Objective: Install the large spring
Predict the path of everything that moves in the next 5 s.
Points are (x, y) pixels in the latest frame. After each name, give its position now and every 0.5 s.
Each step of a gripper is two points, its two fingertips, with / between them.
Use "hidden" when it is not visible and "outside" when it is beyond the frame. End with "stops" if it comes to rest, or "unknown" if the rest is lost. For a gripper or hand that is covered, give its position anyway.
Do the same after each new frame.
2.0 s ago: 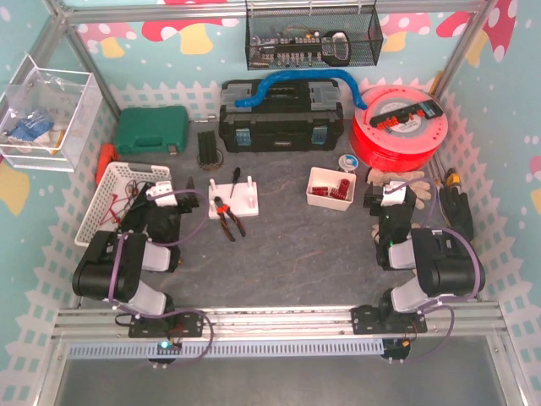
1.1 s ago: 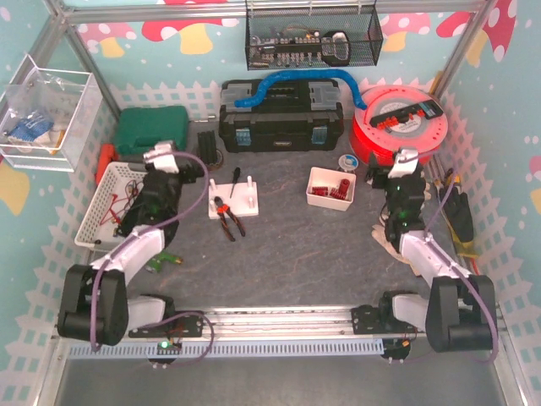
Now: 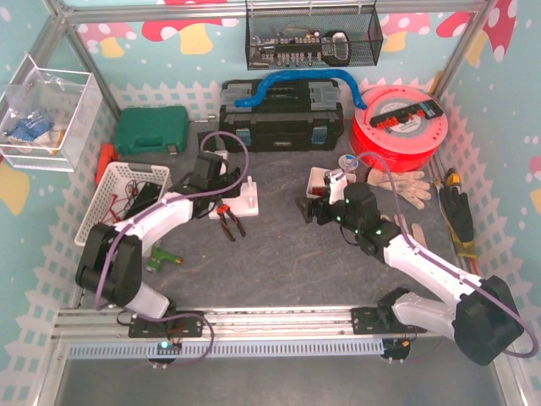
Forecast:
black screwdriver: (235, 180) hidden hidden hidden hidden hidden hidden hidden (194, 185) stops
left gripper: (222, 171)/(240, 170) (227, 176)/(242, 177) (229, 177)/(242, 179) (231, 177)/(241, 178) (232, 175)/(239, 176) (222, 167)/(227, 167) (196, 170)/(201, 170) (191, 179)/(198, 179) (186, 176)/(201, 174) (194, 185)/(214, 185) (207, 201)/(227, 200)
right gripper: (296, 200)/(317, 191) (313, 193)/(335, 188) (315, 192)/(337, 188) (317, 192)/(338, 188) (319, 191)/(340, 188) (320, 191)/(341, 188) (320, 191)/(341, 188) (320, 191)/(341, 188) (307, 198)/(328, 191) (295, 203)/(317, 195) (287, 209)/(309, 200)

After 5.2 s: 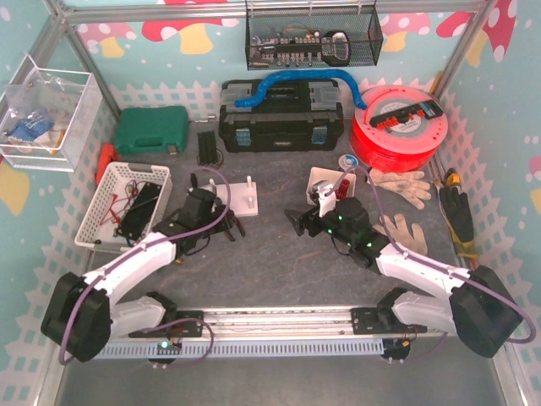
orange and black pliers: (227, 217) (227, 217) (227, 218) (227, 217) (217, 210) (197, 211) (191, 225) stops
left gripper: (211, 206)/(231, 206) (215, 213)/(233, 210) (219, 217)/(233, 213) (220, 216)/(232, 212) (210, 207)/(221, 204) (189, 209)/(201, 205) (182, 224)/(195, 218) (178, 217)/(196, 209) (192, 191)/(216, 188) (205, 180)/(229, 181) (208, 180)/(229, 181)
right gripper: (284, 211)/(307, 201) (288, 207)/(310, 199) (288, 206)/(310, 198) (289, 205)/(311, 198) (291, 204)/(312, 197) (292, 203)/(313, 196) (292, 203)/(313, 196) (298, 198)/(319, 192) (317, 187)/(337, 183) (330, 184)/(347, 183) (335, 185)/(348, 186)

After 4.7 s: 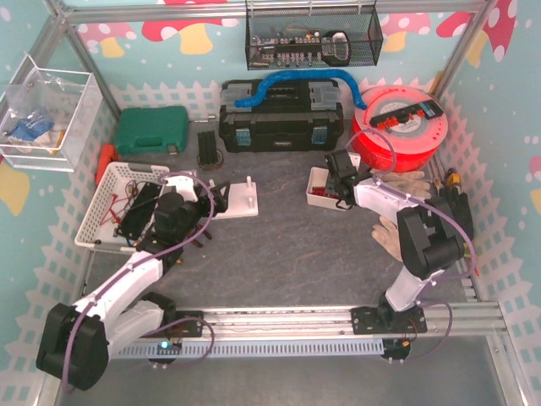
red spring: hidden hidden hidden hidden hidden (283, 182) (267, 175) (256, 171) hidden hidden hidden
left gripper: (208, 181)/(230, 182) (208, 180)/(229, 181) (207, 180)/(228, 181) (206, 180)/(227, 180) (207, 182)/(229, 182) (198, 182)/(216, 180) (199, 186)/(214, 184) (202, 190)/(216, 187) (203, 190)/(216, 187) (204, 191)/(218, 188) (213, 192)/(231, 193)
right gripper: (333, 185)/(348, 185) (336, 184)/(347, 186) (338, 185)/(347, 187) (335, 181)/(343, 182) (327, 176)/(335, 175) (290, 183)/(297, 177) (265, 179)/(270, 172) (250, 175)/(256, 169) (246, 178)/(253, 173) (247, 182)/(255, 177) (259, 177)/(269, 171)

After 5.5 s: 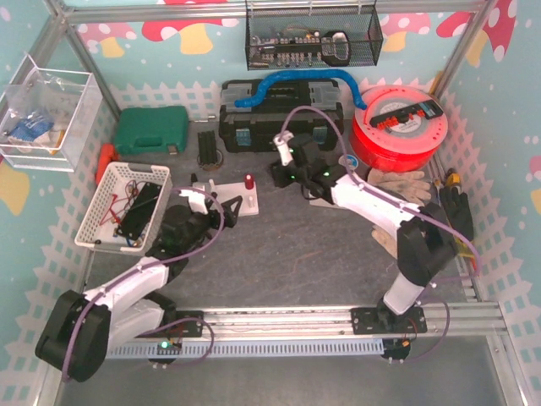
left gripper: (221, 194)/(242, 197) (231, 201)/(250, 205) (233, 202)/(252, 205) (233, 201)/(252, 204) stops
right gripper: (270, 173)/(281, 165) (316, 180)/(328, 176) (321, 186)/(332, 182) (320, 186)/(331, 181) (319, 187)/(328, 179) stops

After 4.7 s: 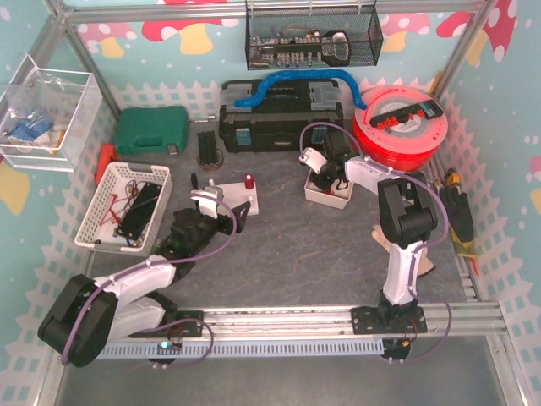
red spring: hidden hidden hidden hidden hidden (283, 192) (273, 197) (271, 200) (269, 200) (268, 202) (248, 188)
left gripper: (232, 199)/(250, 201) (231, 198)/(249, 200) (231, 198)/(249, 201) (234, 194)/(251, 196) (237, 189)/(253, 191) (243, 186)/(257, 188) (257, 192)/(265, 199) (264, 195)/(272, 203) (265, 197)/(270, 205) (265, 198)/(266, 206) (245, 184)/(246, 192)
right gripper: (314, 184)/(322, 178) (319, 188)/(326, 181) (321, 189)/(327, 184) (309, 191)/(314, 185) (295, 193)/(300, 186) (282, 196)/(286, 188) (273, 202)/(276, 193) (272, 204)/(275, 195) (271, 205)/(275, 195) (270, 210)/(277, 195) (279, 207)/(294, 192)

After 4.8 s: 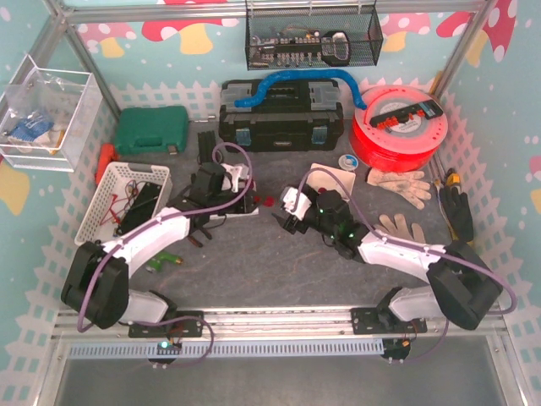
red spring: (265, 200) (232, 177) hidden hidden hidden (213, 185) (213, 185) (213, 185) (213, 185) hidden hidden
left gripper: (261, 197)/(262, 204) (229, 173)/(230, 180) (215, 172)/(221, 175) (210, 174)/(218, 176) (209, 179)/(219, 180) (208, 183)/(220, 184) (202, 172)/(220, 171) (205, 170)/(223, 175) (200, 171)/(214, 181) (216, 170)/(230, 181) (230, 169)/(243, 180)
right gripper: (272, 214)/(282, 194) (286, 200)/(305, 190) (288, 200)/(308, 192) (289, 200)/(309, 192) (289, 201)/(309, 193) (290, 201)/(310, 193) (302, 191)/(322, 184) (318, 173)/(340, 170) (317, 175)/(336, 175) (316, 180)/(334, 182) (315, 185)/(331, 188)

